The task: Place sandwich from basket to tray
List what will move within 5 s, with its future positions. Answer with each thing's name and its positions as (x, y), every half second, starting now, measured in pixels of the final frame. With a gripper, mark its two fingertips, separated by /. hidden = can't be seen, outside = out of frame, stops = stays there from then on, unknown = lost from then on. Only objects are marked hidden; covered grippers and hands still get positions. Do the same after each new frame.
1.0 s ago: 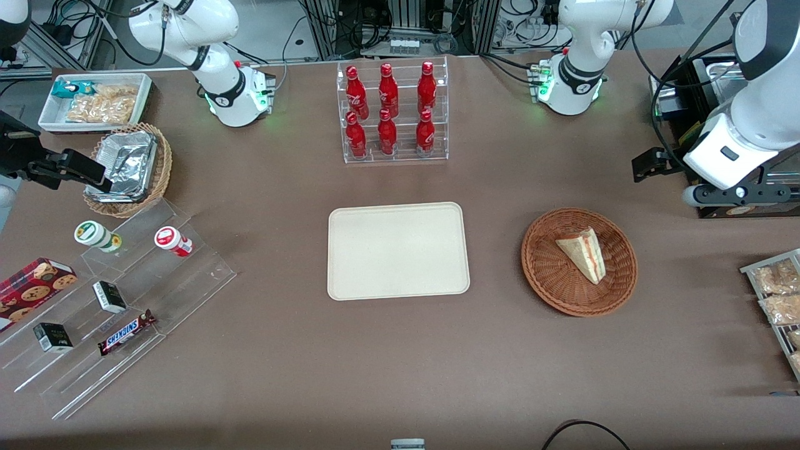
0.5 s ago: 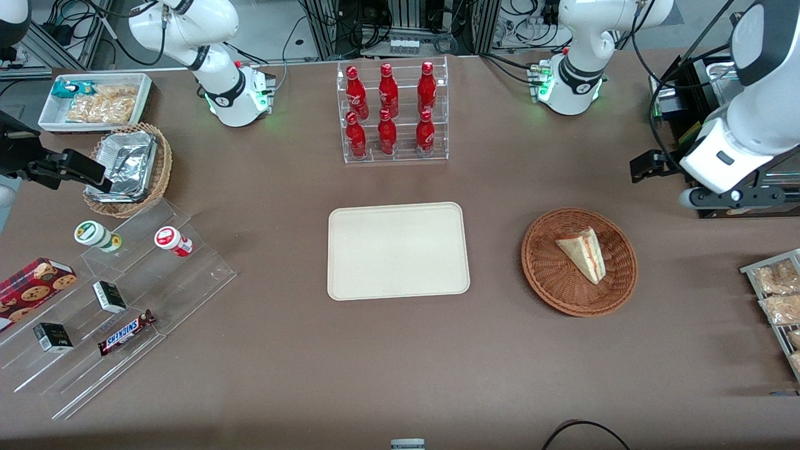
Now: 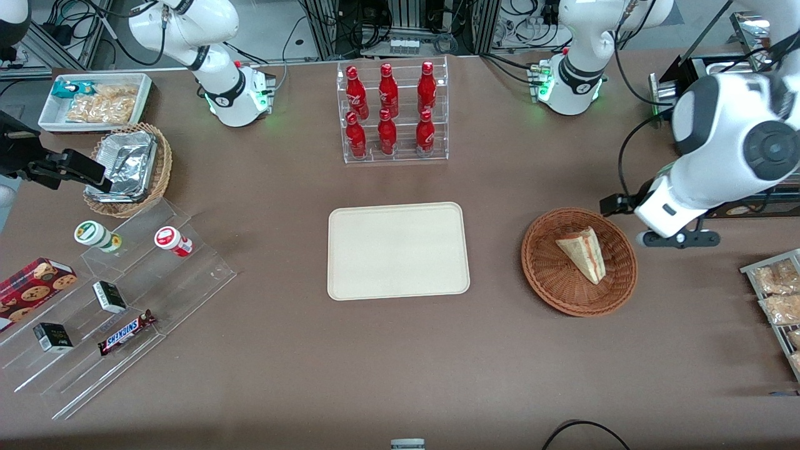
triangular sandwich: (582, 254) (582, 254) (582, 254) (582, 254) (582, 254) (582, 254) (585, 256) (555, 254) (521, 250) (466, 249) (420, 249)
gripper: (606, 213)/(648, 212) (586, 230)/(623, 229) (584, 234)/(616, 221) (578, 248)/(598, 224) (572, 249)/(594, 227) (569, 249)/(592, 228) (579, 247)/(591, 237) (582, 240)/(586, 237) (537, 226)/(542, 225) (465, 229)/(470, 228) (419, 234)/(424, 233)

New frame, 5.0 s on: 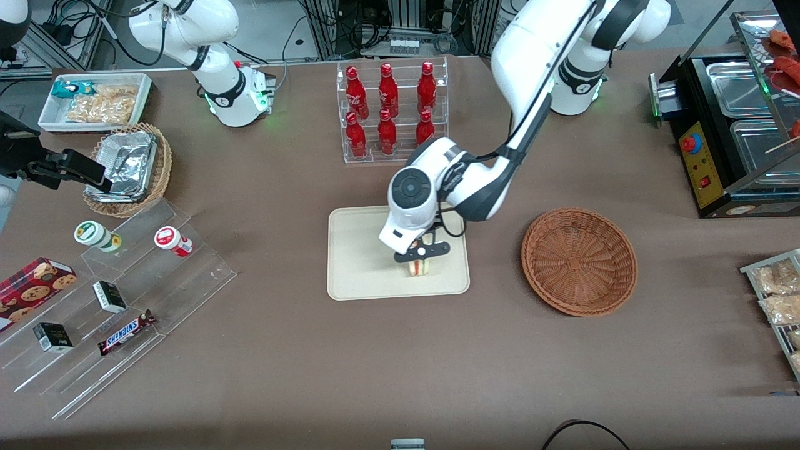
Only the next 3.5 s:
triangular sandwich: (416, 249) (400, 248) stops
gripper: (415, 235)/(420, 234) (397, 233)/(402, 232) (385, 238)/(406, 233) (403, 234)/(438, 223) (466, 241)/(504, 232) (544, 219)/(587, 216) (619, 196)/(667, 194) (654, 173)/(705, 171)

